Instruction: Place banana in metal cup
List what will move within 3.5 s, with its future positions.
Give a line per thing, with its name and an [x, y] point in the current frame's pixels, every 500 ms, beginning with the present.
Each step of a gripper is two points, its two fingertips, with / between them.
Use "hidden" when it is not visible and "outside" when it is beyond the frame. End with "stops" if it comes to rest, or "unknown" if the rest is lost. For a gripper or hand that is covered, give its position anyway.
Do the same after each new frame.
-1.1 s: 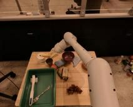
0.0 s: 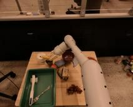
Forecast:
yellow banana: [45, 57] [45, 57] [44, 57] [45, 57] [45, 57] [45, 58] [45, 58] [47, 61]
robot's right gripper: [49, 59]/[49, 58] [48, 59]/[48, 58] [48, 59]/[47, 59] [48, 60]/[48, 59] [48, 60]/[48, 59] [49, 62]/[47, 57] [51, 63]/[47, 55] [51, 63]/[48, 55]

